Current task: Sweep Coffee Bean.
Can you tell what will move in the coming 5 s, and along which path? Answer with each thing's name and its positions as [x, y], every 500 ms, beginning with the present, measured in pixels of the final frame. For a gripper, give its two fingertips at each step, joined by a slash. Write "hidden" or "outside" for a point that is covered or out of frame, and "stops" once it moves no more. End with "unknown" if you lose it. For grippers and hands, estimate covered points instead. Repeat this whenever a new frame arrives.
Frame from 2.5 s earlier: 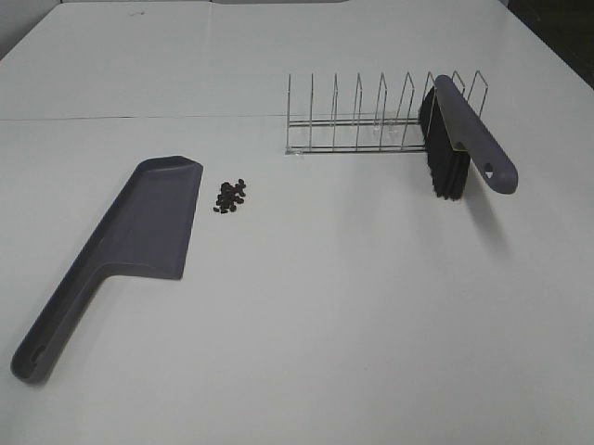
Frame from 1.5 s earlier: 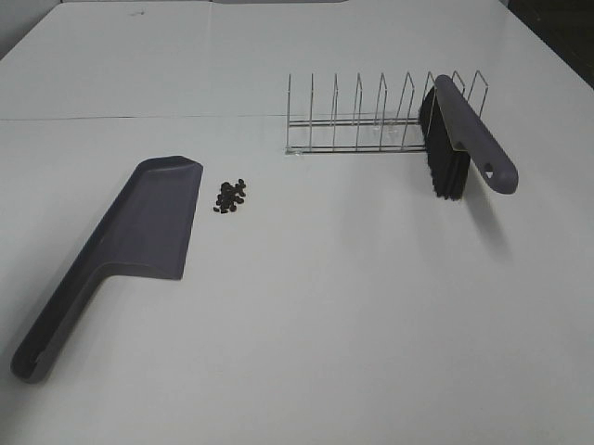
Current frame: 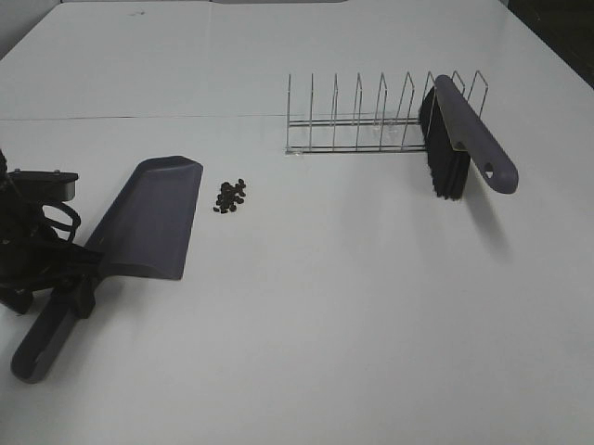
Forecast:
dark gray dustpan: [122, 250] [112, 243] [103, 199] stops
gray brush with black bristles: [461, 138] [461, 138] [461, 138] [461, 138] [461, 138] [461, 138] [461, 138] [461, 138] [467, 138] [477, 132] [495, 98]
left gripper: [22, 312]/[85, 317] [39, 304]/[71, 310] [33, 266]/[68, 271] stops
right gripper: outside outside outside outside outside outside outside [430, 89]/[486, 87] [440, 118]/[481, 115] [450, 126]/[476, 121] [466, 91]/[494, 85]

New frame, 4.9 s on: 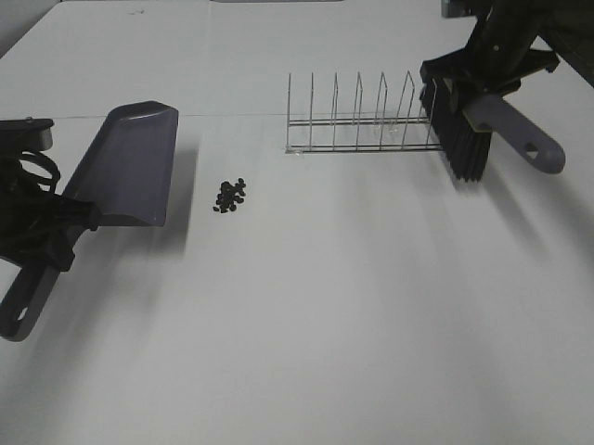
dark gray dustpan: [100, 198] [100, 201] [98, 213] [114, 245] [134, 250] stops
gray brush with black bristles: [482, 120] [531, 41] [553, 20] [532, 113] [479, 185] [389, 207] [266, 222] [220, 206] [255, 103] [408, 33] [367, 133]
dark coffee beans: [229, 197] [229, 197] [229, 197] [229, 197] [229, 197] [229, 197] hidden [138, 234] stops
left gripper: [31, 265]/[66, 271] [30, 268]/[66, 273] [27, 279]/[61, 285] [43, 305]/[76, 311] [65, 309]/[97, 316] stops
right gripper: [454, 113]/[481, 108] [498, 32]/[528, 26] [516, 5]/[549, 0] [497, 97]/[529, 90] [441, 171]/[470, 162] [346, 204]/[371, 193] [229, 226]/[251, 213] [184, 211]/[208, 198] [214, 98]/[239, 88] [365, 25]/[391, 14] [325, 130]/[348, 117]

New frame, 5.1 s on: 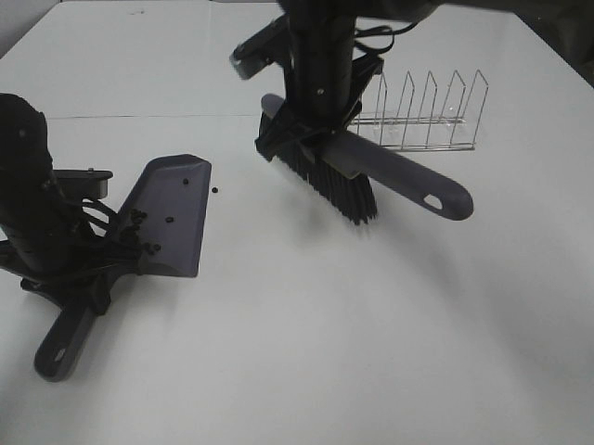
dark gray dustpan: [136, 249] [136, 249] [136, 249] [136, 249] [136, 249] [136, 249] [136, 249] [136, 249] [136, 249] [136, 249] [150, 245]
gray brush with black bristles: [353, 163] [307, 204] [271, 185] [305, 107] [411, 58] [503, 131] [504, 150] [499, 154] [488, 138] [476, 133] [468, 132]
dark coffee beans: [138, 234] [138, 234] [137, 234] [137, 234] [137, 234] [137, 234] [137, 234] [137, 234] [137, 234] [137, 234] [151, 229]
left gripper: [70, 309]/[101, 314] [70, 309]/[101, 314] [70, 309]/[101, 314] [70, 309]/[101, 314] [70, 309]/[101, 314] [70, 309]/[101, 314] [70, 309]/[101, 314] [70, 309]/[101, 314] [70, 309]/[101, 314] [70, 309]/[101, 314] [83, 304]/[115, 310]
right gripper: [311, 161]/[332, 148] [266, 205]/[285, 191] [227, 184]/[247, 170] [266, 105]/[287, 91] [368, 50]/[393, 38] [467, 128]/[495, 118] [469, 148]/[497, 139] [468, 150]/[496, 142] [458, 135]/[486, 128] [448, 129]/[477, 124] [445, 111]/[486, 104]

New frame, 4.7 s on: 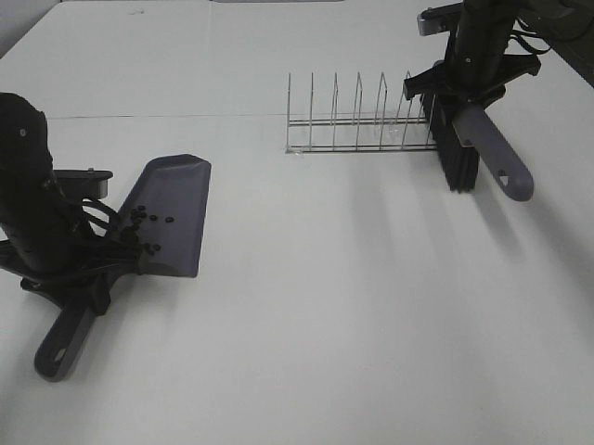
dark gray dustpan: [136, 249] [162, 241] [196, 240] [198, 244] stops
dark coffee beans: [137, 234] [162, 225] [196, 224] [198, 232] stops
left gripper: [70, 309]/[101, 314] [95, 300]/[127, 306] [128, 297]/[163, 303] [123, 282]/[173, 288] [67, 242]/[118, 248] [0, 199]/[43, 206] outside outside outside outside outside
right gripper: [445, 125]/[473, 121] [445, 99]/[497, 90] [448, 81]/[510, 71] [450, 64]/[516, 56] [482, 67]/[552, 61] [522, 81]/[592, 76] outside outside outside outside outside

